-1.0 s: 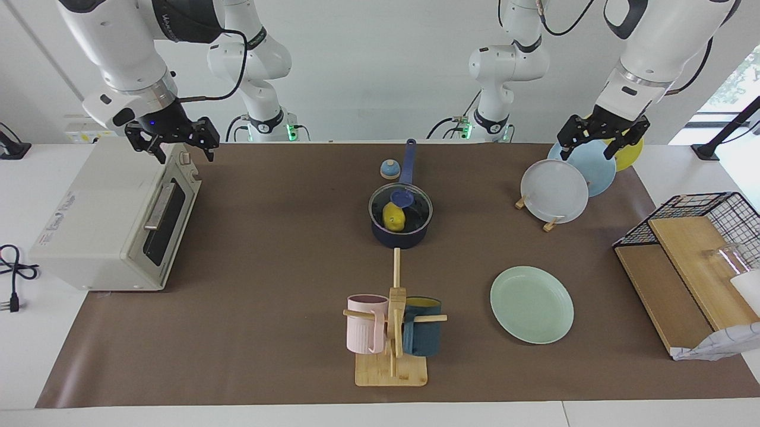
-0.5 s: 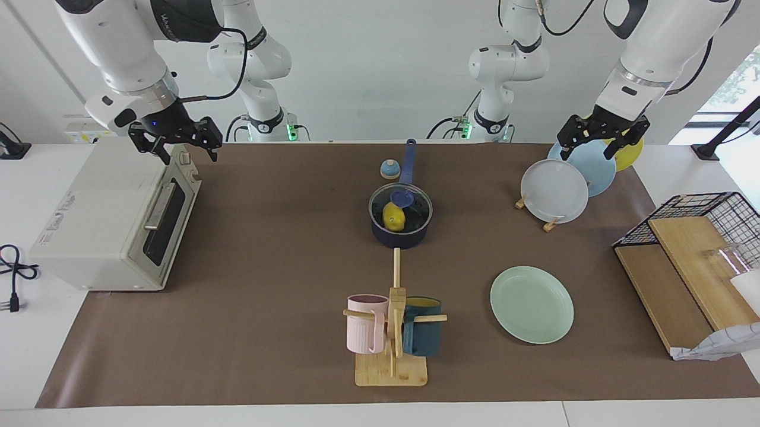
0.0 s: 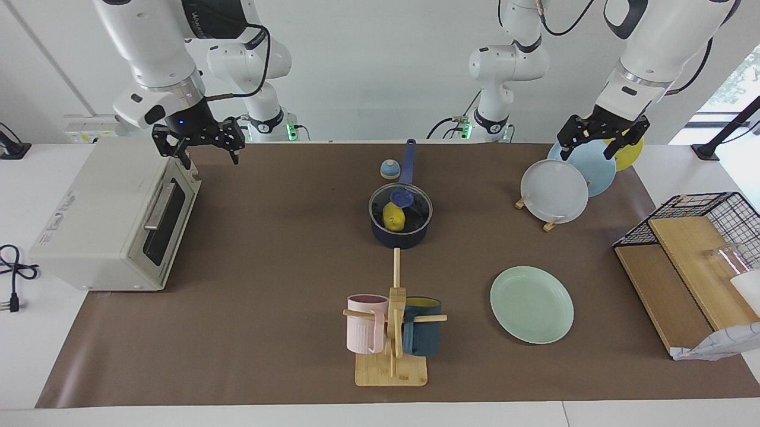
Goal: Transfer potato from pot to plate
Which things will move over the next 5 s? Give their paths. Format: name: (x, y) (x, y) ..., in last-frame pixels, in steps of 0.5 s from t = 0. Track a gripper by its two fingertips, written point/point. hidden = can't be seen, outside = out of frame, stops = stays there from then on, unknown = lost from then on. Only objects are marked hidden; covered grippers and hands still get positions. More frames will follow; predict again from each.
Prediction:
glass lid with blue knob: (400, 208) (400, 208) (400, 208) (400, 208) (400, 208) (400, 208) (400, 208) (402, 208) (392, 209) (353, 222) (292, 244)
robot's left gripper: (567, 157)/(608, 156) (567, 157)/(608, 156) (567, 157)/(608, 156) (567, 157)/(608, 156) (566, 157)/(607, 156) (565, 157)/(606, 156) (565, 157)/(606, 156) (565, 157)/(606, 156) (565, 157)/(606, 156) (537, 157)/(579, 158) (430, 179)/(466, 177)
robot's right gripper: (190, 166)/(234, 162) (266, 165)/(309, 160) (355, 177)/(394, 175) (381, 186)/(418, 182) (386, 199)/(419, 195) (383, 199)/(415, 197) (386, 200)/(413, 199) (389, 201)/(412, 200) (390, 193)/(413, 192) (337, 214)/(362, 210) (274, 238)/(300, 230)

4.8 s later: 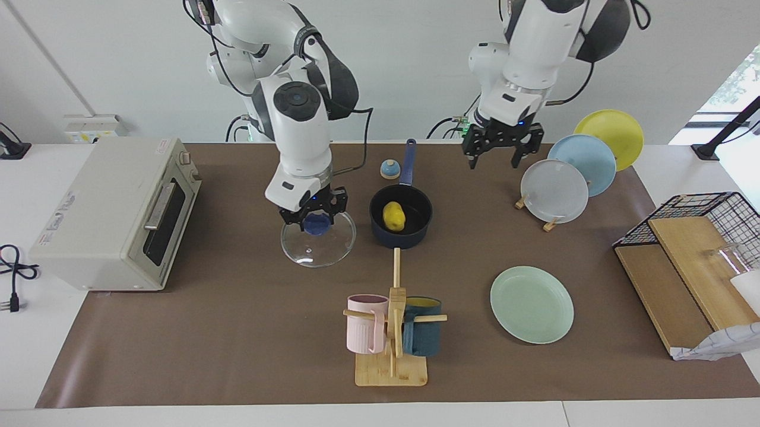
glass lid with blue knob: (318, 237) (259, 253) (243, 256) stops
yellow potato: (393, 216) (393, 216) (393, 216) (394, 217) (395, 218) (396, 218) (400, 217) (410, 210) (482, 225) (530, 278) (537, 300)
robot's left gripper: (475, 166)/(514, 165) (395, 199)/(428, 195) (388, 213)/(418, 207) (387, 225)/(415, 217) (386, 229)/(415, 221) (384, 226)/(410, 219) (389, 226)/(407, 221) (398, 217)/(417, 212) (479, 223)/(502, 219) (532, 288)/(555, 288) (528, 305)/(551, 306)
robot's right gripper: (303, 228)/(329, 223) (242, 248)/(267, 240) (226, 252)/(250, 243) (224, 250)/(247, 241) (213, 251)/(247, 239) (188, 213)/(229, 204) (170, 172)/(213, 166) (164, 163)/(208, 159) (158, 161)/(202, 157) stops

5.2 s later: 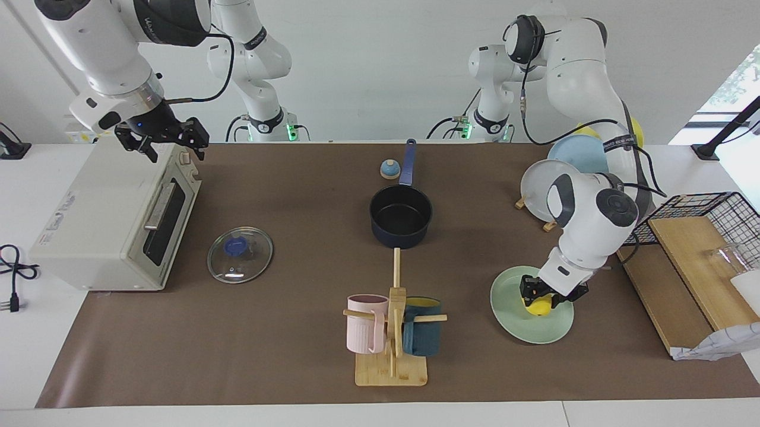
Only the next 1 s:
robot's left gripper: (529, 305)/(552, 306) (528, 306)/(556, 307) (565, 277)/(605, 277)

